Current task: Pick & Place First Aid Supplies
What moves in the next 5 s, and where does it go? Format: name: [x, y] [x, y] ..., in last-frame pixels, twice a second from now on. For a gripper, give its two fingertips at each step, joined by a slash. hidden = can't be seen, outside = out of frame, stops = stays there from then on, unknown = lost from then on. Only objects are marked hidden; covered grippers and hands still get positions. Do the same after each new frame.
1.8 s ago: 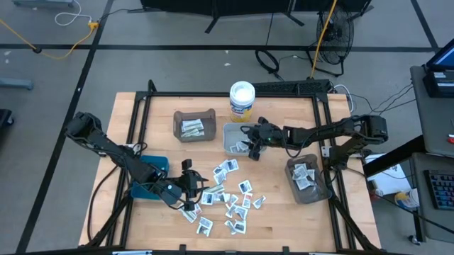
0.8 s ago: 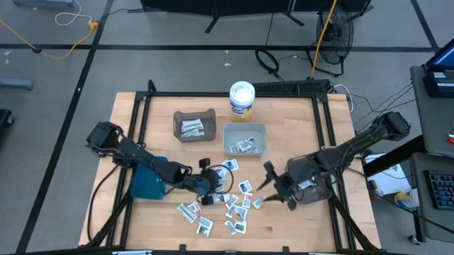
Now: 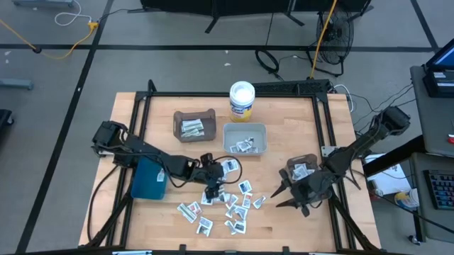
square wipe packet: [220, 177] [220, 177] [221, 177] [221, 177] [223, 178] [225, 178] [227, 179] stops
robot's left gripper: [221, 169]/[224, 182] [220, 170]/[222, 181] [221, 176]/[221, 184] [221, 174]/[222, 183] [223, 178]/[223, 184] [223, 180]/[224, 184] [224, 182]/[224, 186] [223, 182]/[224, 186] [224, 182]/[224, 186] [229, 185]/[228, 190] [230, 182]/[229, 190]
robot's right gripper: [276, 207]/[271, 198] [278, 205]/[273, 196] [275, 200]/[271, 191] [271, 192]/[269, 183] stops

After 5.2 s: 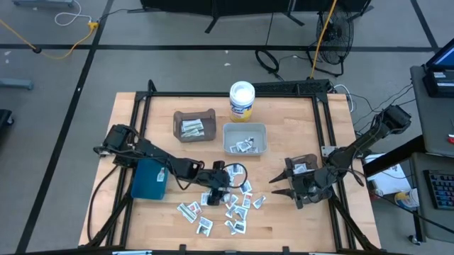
small white sachet: [228, 173] [230, 175] [230, 175] [232, 172] [234, 169] [235, 155] [237, 138] stops
robot's left gripper: [231, 181]/[229, 192] [229, 182]/[228, 190] [229, 184]/[229, 188] [230, 184]/[230, 188] [234, 181]/[234, 184] [238, 141]/[239, 145] [237, 133]/[239, 136] [236, 131]/[239, 139] [233, 142]/[234, 151] [212, 170]/[212, 179] [206, 181]/[204, 191]
robot's right gripper: [272, 192]/[270, 183] [272, 193]/[270, 183] [272, 193]/[270, 183] [272, 193]/[270, 183] [272, 192]/[270, 183] [272, 192]/[270, 183] [272, 192]/[270, 183] [272, 193]/[270, 183] [269, 193]/[266, 183] [252, 203]/[248, 195] [261, 204]/[258, 196]

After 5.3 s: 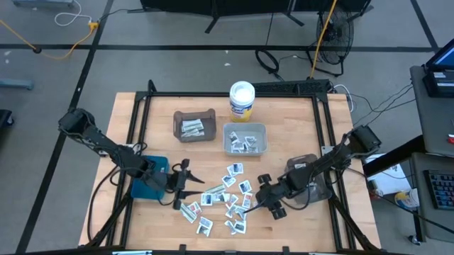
small ointment packet: [259, 202] [257, 202] [252, 199] [242, 192] [231, 185] [222, 187] [215, 192] [214, 195] [214, 195] hidden hidden
robot's left gripper: [205, 183]/[203, 193] [205, 184]/[204, 192] [205, 184]/[204, 192] [205, 183]/[203, 191] [205, 182]/[204, 189] [204, 183]/[203, 190] [204, 184]/[203, 191] [206, 186]/[205, 194] [215, 186]/[215, 193] [217, 189]/[216, 195] [216, 191]/[215, 197]
robot's right gripper: [264, 206]/[261, 198] [263, 204]/[261, 198] [263, 201]/[262, 200] [257, 201]/[257, 201] [232, 189]/[232, 188] [215, 185]/[215, 185] [220, 192]/[217, 182] [251, 199]/[247, 189] [264, 190]/[261, 179] [270, 187]/[267, 177] [270, 187]/[267, 177]

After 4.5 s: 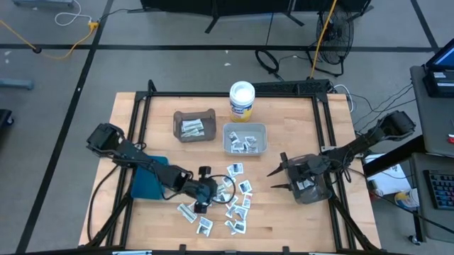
robot's left gripper: [217, 189]/[216, 195] [216, 191]/[215, 197] [216, 188]/[216, 196] [214, 182]/[214, 196] [215, 187]/[214, 197] [214, 188]/[213, 195] [213, 189]/[213, 193] [214, 184]/[214, 189] [196, 172]/[197, 177] [169, 167]/[171, 171] [155, 168]/[157, 172]

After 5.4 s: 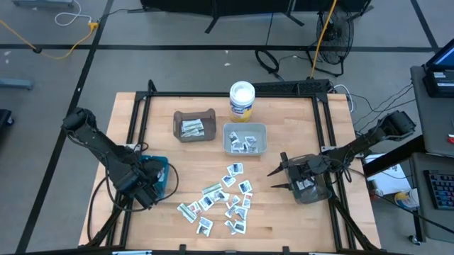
robot's left gripper: [150, 165]/[154, 171] [159, 168]/[164, 178] [195, 194]/[196, 205] [195, 209]/[194, 218] [193, 213]/[190, 221] [191, 208]/[187, 218] [190, 210]/[186, 218] [189, 211]/[187, 216] [189, 209]/[188, 213] [198, 203]/[197, 208] [206, 187]/[206, 191]

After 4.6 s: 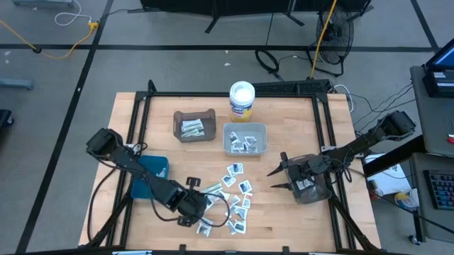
robot's left gripper: [200, 200]/[199, 205] [207, 186]/[207, 191] [206, 186]/[205, 191] [200, 181]/[199, 191] [194, 181]/[193, 189] [195, 182]/[194, 187] [192, 181]/[191, 185] [191, 173]/[191, 177] [191, 145]/[192, 149] [186, 127]/[187, 130] [184, 122]/[186, 129]

